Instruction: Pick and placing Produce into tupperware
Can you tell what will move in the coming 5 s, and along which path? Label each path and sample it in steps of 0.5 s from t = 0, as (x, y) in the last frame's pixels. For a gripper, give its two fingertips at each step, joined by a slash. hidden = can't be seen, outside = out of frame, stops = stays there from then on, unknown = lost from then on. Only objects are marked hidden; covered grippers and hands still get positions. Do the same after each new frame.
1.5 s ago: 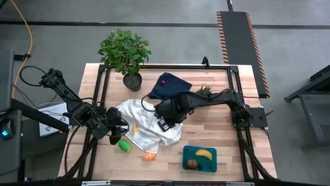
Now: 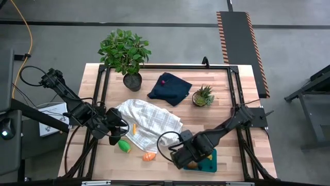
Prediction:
robot's right gripper: (184, 154)/(190, 152) (188, 159)/(193, 157) (192, 164)/(197, 162) (192, 165)/(197, 162) (190, 162)/(195, 159) (188, 158)/(193, 155) (196, 153)/(202, 150) (207, 150)/(213, 148) (204, 153)/(210, 151) stops

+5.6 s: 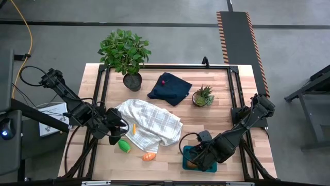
robot's right gripper: (199, 153)/(205, 151) (196, 156)/(201, 154) (193, 159)/(198, 157) (191, 160)/(196, 158) (191, 158)/(196, 157) (189, 156)/(194, 155) stops

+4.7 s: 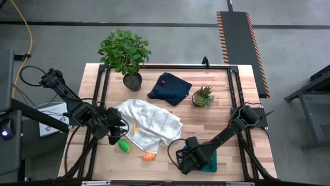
robot's right gripper: (187, 154)/(194, 153) (187, 154)/(194, 153) (187, 154)/(193, 153) (186, 155)/(192, 154) (183, 159)/(190, 158) (186, 159)/(192, 157) (186, 157)/(193, 154) (182, 155)/(189, 151) (175, 140)/(180, 135) (170, 122)/(175, 118) (169, 108)/(173, 103)

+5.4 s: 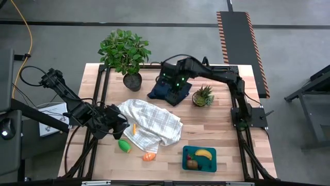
robot's left gripper: (127, 121)/(130, 125) (128, 118)/(131, 121) stops
robot's right gripper: (171, 96)/(174, 91) (176, 84)/(178, 79) (177, 77)/(179, 72) (172, 78)/(174, 74) (166, 79)/(169, 76) (164, 81)/(167, 78) (163, 82)/(166, 79) stops

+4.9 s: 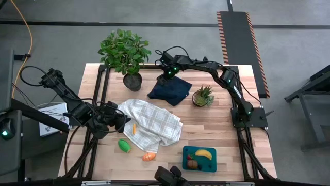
robot's left gripper: (128, 117)/(131, 119) (128, 116)/(131, 119) (127, 116)/(130, 119) (127, 116)/(130, 119) (128, 115)/(131, 118) (133, 111)/(136, 114) (136, 107)/(140, 110) (142, 105)/(146, 108) (146, 99)/(150, 102) (149, 95)/(153, 97) (152, 93)/(156, 96)
robot's right gripper: (161, 82)/(164, 80) (161, 82)/(164, 80) (165, 81)/(167, 78) (167, 82)/(168, 78) (168, 82)/(168, 78) (167, 81)/(167, 77) (166, 83)/(166, 79) (166, 83)/(167, 79) (168, 84)/(168, 81) (166, 77)/(168, 74) (171, 69)/(173, 66)

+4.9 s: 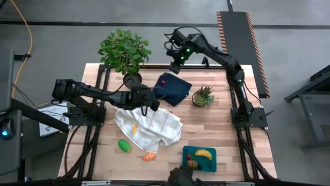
robot's left gripper: (152, 93)/(156, 96) (154, 93)/(158, 95) (157, 85)/(161, 87) (163, 85)/(166, 88) (168, 88)/(171, 91) (166, 86)/(169, 90) (162, 83)/(165, 86) (161, 80)/(164, 83) (164, 82)/(167, 85) (166, 90)/(169, 94) (166, 93)/(169, 96)
robot's right gripper: (170, 71)/(172, 68) (177, 65)/(178, 62) (187, 64)/(187, 60) (191, 63)/(191, 59) (193, 65)/(193, 61) stops

